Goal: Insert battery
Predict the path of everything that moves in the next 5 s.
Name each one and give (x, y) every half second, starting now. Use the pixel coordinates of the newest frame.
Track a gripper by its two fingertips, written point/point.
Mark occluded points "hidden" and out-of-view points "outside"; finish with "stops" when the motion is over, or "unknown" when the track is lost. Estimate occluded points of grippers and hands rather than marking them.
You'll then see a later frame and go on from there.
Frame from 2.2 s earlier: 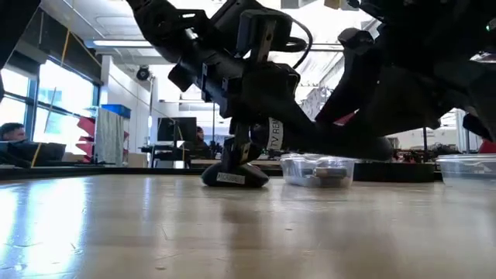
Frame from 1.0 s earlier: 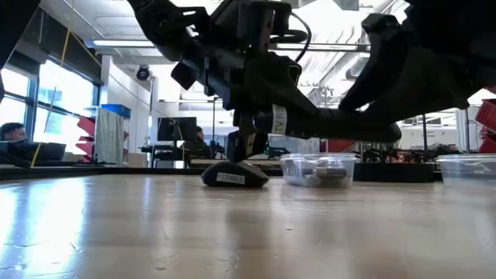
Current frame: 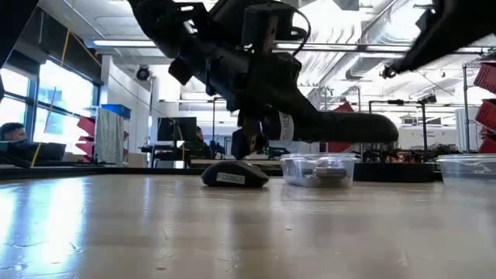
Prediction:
black TV remote: (329, 127) (314, 113) (295, 145) (277, 137) (255, 91) (226, 65) (187, 99) (153, 119) (121, 144) (146, 176) (144, 176)
black battery cover: (362, 123) (343, 109) (324, 162) (316, 191) (317, 192) (317, 192) (296, 192) (260, 193) (231, 194) stops
left gripper: (240, 159)/(316, 130) (246, 136)/(301, 114) (254, 155)/(277, 141) (244, 150)/(255, 128) (225, 104)/(235, 79) (199, 81)/(207, 53) (165, 116)/(172, 89) (133, 135)/(139, 108) (99, 157)/(105, 133) (124, 186)/(129, 161) (120, 186)/(126, 163)
right gripper: (384, 73)/(392, 71) (401, 109)/(407, 113) (385, 125)/(390, 130) (371, 130)/(381, 135) (362, 139)/(378, 144) (348, 162)/(362, 171) (326, 178)/(339, 193) (298, 150)/(310, 165) (277, 94)/(287, 104) (198, 146)/(204, 151) (184, 150)/(190, 155)

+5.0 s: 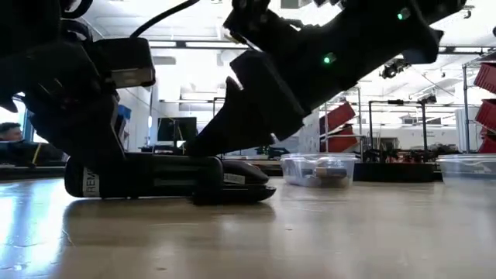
clear tub with many batteries: (319, 170) (319, 170) (319, 170) (319, 170) (319, 170) (319, 170) (319, 170) (319, 170) (317, 170) (312, 170) (308, 170)
clear tub with a few batteries: (474, 172) (474, 172) (474, 172) (474, 172) (474, 172) (474, 172) (473, 172) (468, 172) (444, 173) (411, 172) (384, 171)
black and silver battery: hidden hidden hidden hidden hidden hidden hidden hidden (463, 187) (425, 186) (393, 185)
black and silver battery: hidden hidden hidden hidden hidden hidden hidden hidden (471, 189) (431, 188) (398, 187)
left gripper: (120, 186)/(126, 163) (128, 176)/(134, 159) (136, 167)/(142, 156) (145, 149)/(151, 143) (161, 102)/(169, 95) (186, 76)/(196, 66) (186, 83)/(198, 74) (187, 88)/(199, 80) stops
right gripper: (184, 150)/(190, 155) (201, 127)/(206, 133) (218, 104)/(223, 111) (247, 81)/(253, 88) (335, 68)/(340, 73) (429, 105)/(437, 109) (447, 129)/(465, 136) (451, 146)/(475, 156) (400, 139)/(417, 150) (372, 150)/(384, 156) (353, 160)/(363, 162)

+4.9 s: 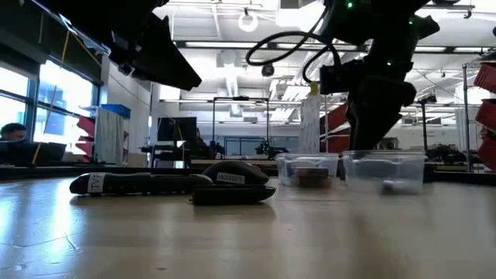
black TV remote: (142, 184) (142, 184) (142, 184) (142, 184) (142, 184) (142, 184) (142, 184) (145, 184) (150, 185) (153, 185) (168, 184)
clear tub with a few batteries: (384, 171) (384, 171) (380, 171) (375, 171) (370, 171) stops
black and silver battery: (394, 185) (393, 185) (388, 184) (382, 184) (376, 184) (373, 179) (375, 157) (358, 122) (327, 85) (281, 71) (262, 79)
black and silver battery: (398, 187) (397, 187) (391, 186) (383, 185) (374, 185) stops
left gripper: (188, 91)/(201, 82) (189, 91)/(202, 82) (194, 90)/(205, 82) (202, 89)/(210, 83) (209, 89)/(215, 84) (209, 87)/(213, 83) (150, 114)/(155, 110) (120, 138)/(125, 134) (134, 148)/(140, 145) (62, 161)/(85, 158) (140, 175)/(152, 170)
right gripper: (349, 159)/(357, 160) (368, 163)/(387, 168) (374, 169)/(395, 173) (372, 174)/(389, 177) (371, 180)/(383, 181) (369, 176)/(378, 177) (371, 155)/(378, 157) (354, 121)/(361, 124) (324, 84)/(330, 88) (279, 68)/(284, 74) (259, 77)/(265, 83)

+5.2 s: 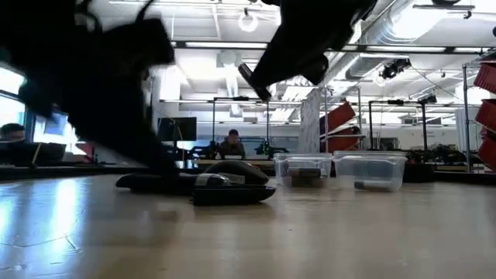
black and silver battery: (254, 82) (215, 109) (177, 136) (166, 151) (166, 150) (161, 159) (160, 164) (159, 173) stops
left gripper: (171, 181)/(178, 174) (136, 181)/(143, 175) (101, 181)/(108, 176) (115, 177)/(123, 170) (150, 129)/(157, 123) (149, 132)/(154, 127) (149, 132)/(154, 127) (148, 130)/(154, 125) (145, 121)/(150, 116) (141, 110)/(146, 105) (153, 54)/(157, 48)
right gripper: (251, 81)/(257, 86) (212, 108)/(218, 113) (173, 135)/(179, 140) (161, 148)/(168, 154) (161, 146)/(168, 153) (158, 157)/(166, 163) (157, 159)/(165, 165) (159, 163)/(167, 167) (166, 148)/(174, 152) (201, 110)/(208, 114) (332, 95)/(337, 98)

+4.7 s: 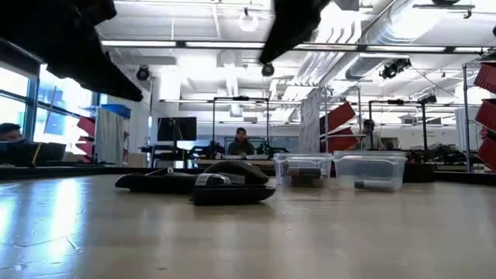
left gripper: (138, 102)/(143, 97) (163, 22)/(167, 16) (161, 30)/(165, 24) (167, 37)/(171, 30) (174, 44)/(178, 37) (186, 56)/(190, 49) (193, 63)/(198, 57) stops
right gripper: (260, 60)/(266, 64) (380, 118)/(385, 120) (360, 140)/(368, 143) (368, 153)/(375, 154) (375, 168)/(382, 169) (379, 178)/(385, 178) (380, 180)/(387, 180) (377, 177)/(393, 181) (363, 173)/(395, 180) (358, 177)/(387, 181) (358, 178)/(378, 182)

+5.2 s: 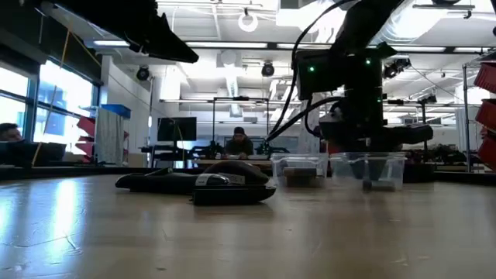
black and silver battery: (376, 184) (365, 184) (334, 137) (267, 75) (170, 21) (129, 24) (138, 28) (143, 44) (152, 54) (161, 55) (164, 58)
left gripper: (194, 64)/(198, 57) (194, 64)/(198, 57) (184, 69)/(189, 64) (162, 68)/(167, 62) (143, 45)/(147, 38) (126, 38)/(132, 31) (136, 44)/(139, 32) (148, 71)/(132, 29) (162, 87)/(133, 24) (175, 86)/(142, 20) (178, 87)/(144, 20)
right gripper: (359, 178)/(374, 182) (362, 182)/(370, 183) (328, 133)/(335, 136) (259, 66)/(266, 70) (163, 10)/(171, 13) (119, 15)/(127, 18) (134, 5)/(143, 9) (155, 5)/(166, 14) (163, 14)/(175, 30) (153, 35)/(165, 51) (151, 44)/(163, 56)

